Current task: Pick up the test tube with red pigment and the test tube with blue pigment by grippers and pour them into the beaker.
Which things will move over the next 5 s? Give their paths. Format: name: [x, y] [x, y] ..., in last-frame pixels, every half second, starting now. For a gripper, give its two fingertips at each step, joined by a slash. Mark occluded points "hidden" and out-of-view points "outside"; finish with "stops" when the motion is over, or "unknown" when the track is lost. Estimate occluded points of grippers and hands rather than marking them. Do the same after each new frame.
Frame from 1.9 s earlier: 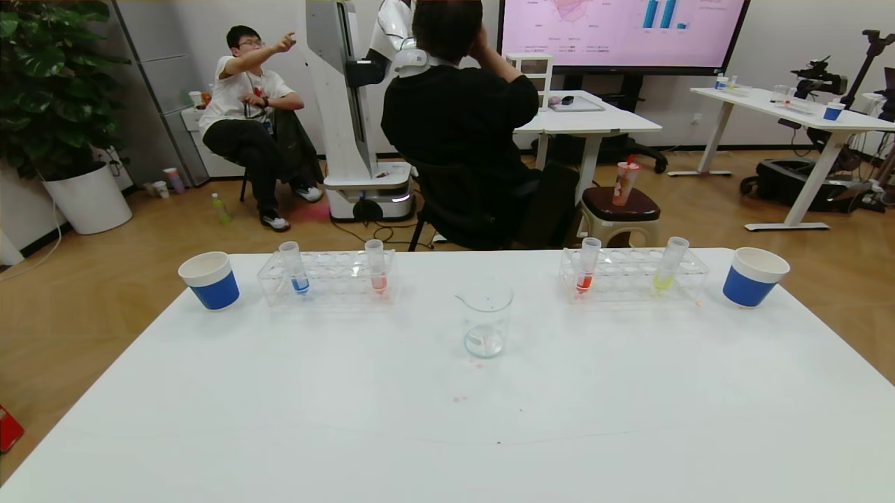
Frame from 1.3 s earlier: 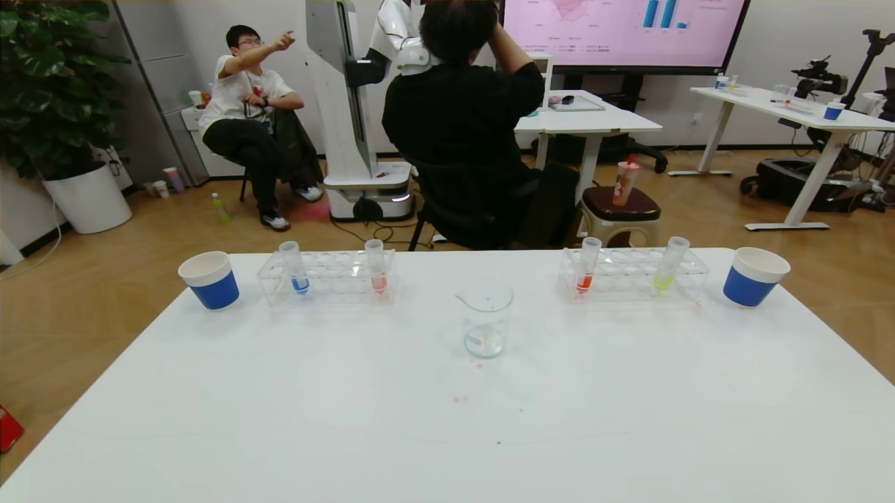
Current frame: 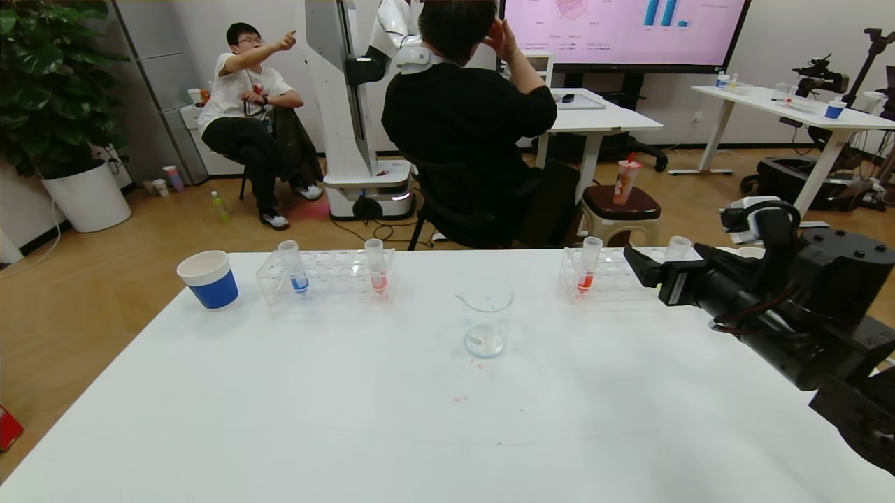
test tube with red pigment: [587, 267] [587, 267] [587, 267] [588, 266] [591, 253] [594, 240] [593, 228] [563, 217] [546, 224] [532, 235] [521, 239]
right gripper: [625, 249]/[695, 245] [578, 253]/[641, 250] [564, 250]/[623, 249] [561, 249]/[615, 248] [570, 235]/[615, 234] [579, 221]/[614, 220] [583, 207]/[610, 207] [554, 199]/[582, 195] [534, 213]/[559, 202] [516, 234]/[537, 214] [502, 246]/[520, 221]

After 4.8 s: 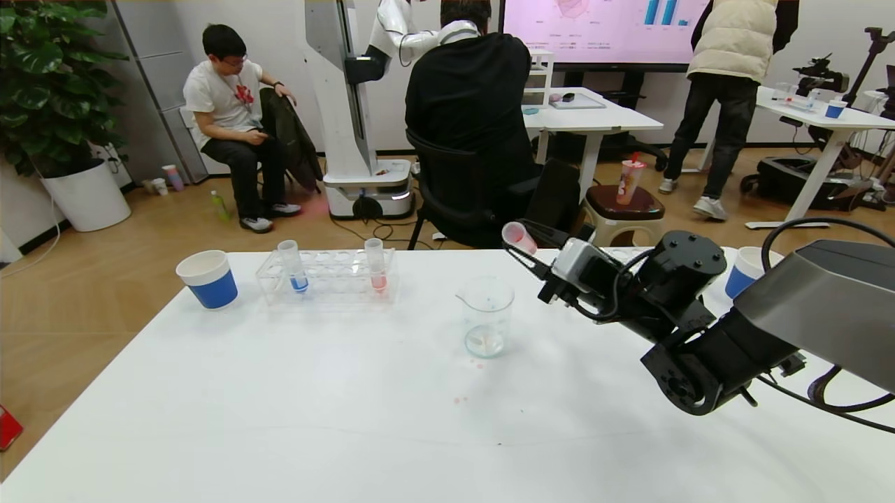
test tube with red pigment: [524, 242] [516, 236] [507, 230] [506, 231] [508, 231] [509, 229] [509, 224] [519, 219] [550, 214] [583, 209] [637, 202]
right gripper: [505, 246]/[524, 221] [499, 247]/[513, 220] [493, 249]/[502, 219] [495, 253]/[498, 225] [497, 256]/[499, 229] [497, 256]/[499, 231] [496, 252]/[498, 229] [507, 238]/[513, 219] [538, 210]/[556, 200] [573, 185]/[601, 184] [629, 176]/[659, 176]

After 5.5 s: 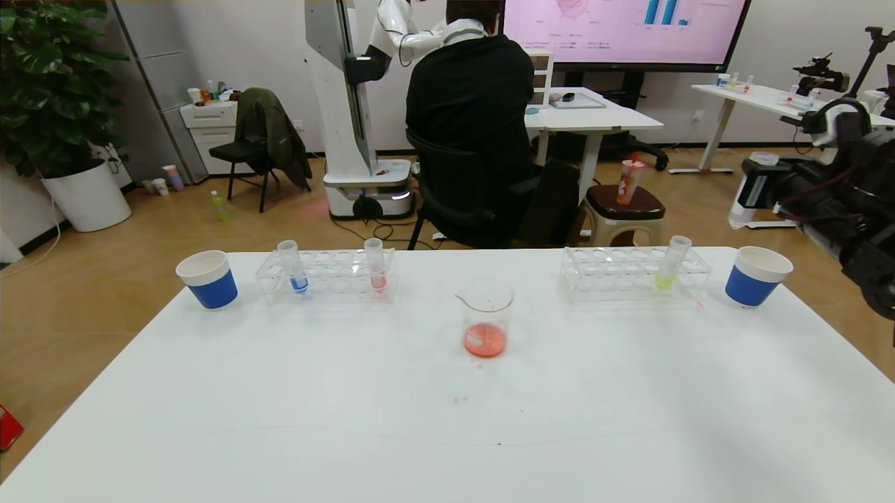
test tube with red pigment: [751, 191] [781, 205] [771, 231] [764, 251] [757, 266] [754, 274] stops
right gripper: [744, 163]/[778, 162] [774, 180]/[807, 180] [765, 207]/[797, 209] [753, 222]/[791, 224] [738, 229]/[789, 228] [716, 219]/[781, 216] [687, 188]/[766, 183] [777, 137]/[863, 134] outside outside outside

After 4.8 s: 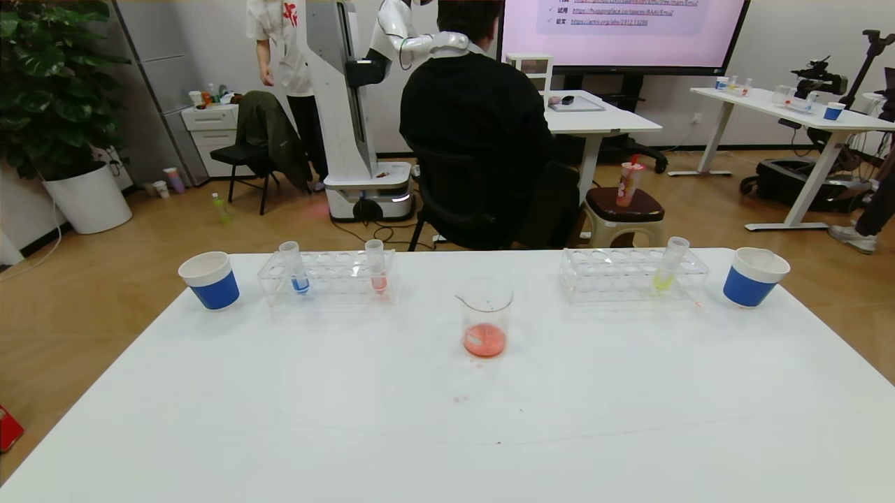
left gripper: outside outside outside outside outside outside outside outside [64, 281]/[132, 281] [157, 243]/[240, 244] [206, 249]/[278, 249]

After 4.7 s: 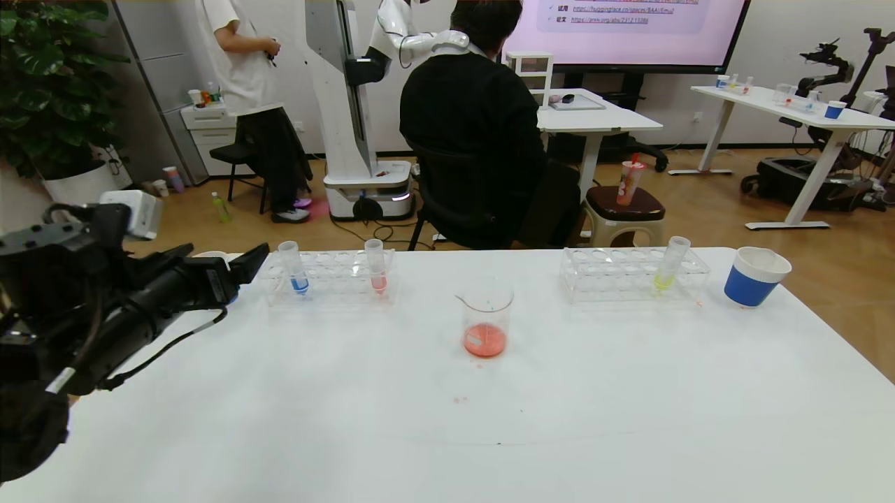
test tube with blue pigment: [294, 268] [294, 268] [294, 268] [294, 268] [294, 268] [292, 266] [288, 251] [291, 221] [334, 206] [401, 217] [445, 224]
left gripper: [192, 246]/[267, 246] [218, 252]/[287, 251] [244, 257]/[307, 256] [264, 258]/[321, 256] [273, 253]/[312, 251] [278, 251]/[304, 248] [273, 238]/[300, 233] [276, 206]/[304, 202] [321, 188]/[352, 186] [396, 196]/[425, 203] [445, 205]/[464, 225]

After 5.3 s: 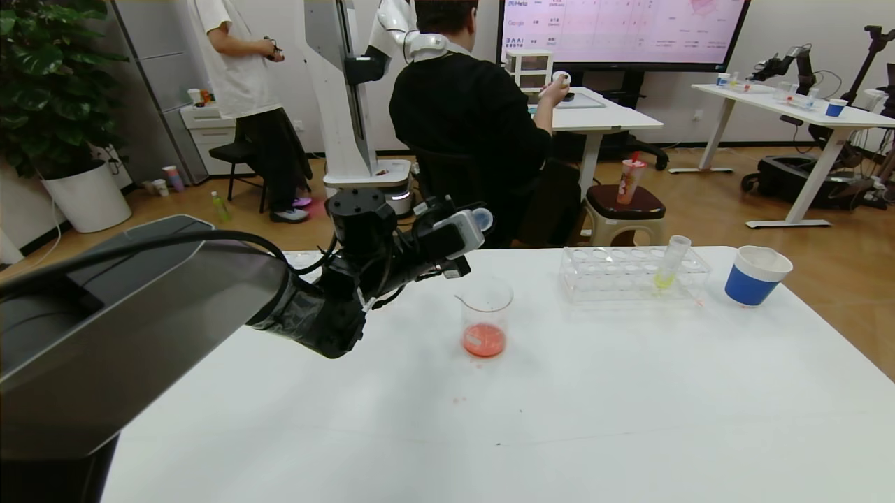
test tube with blue pigment: [468, 224] [471, 227] [474, 232] [477, 242] [474, 246] [472, 245] [469, 232] [464, 214] [439, 204] [390, 200] [313, 202]
left gripper: [467, 208]/[477, 233] [479, 213]/[481, 240] [492, 221]/[487, 249] [499, 236]/[493, 260] [494, 242]/[489, 265] [493, 243]/[488, 264] [487, 226]/[483, 250] [479, 201]/[475, 228] [446, 187]/[459, 203] [388, 182]/[418, 185] [304, 184]/[335, 184]

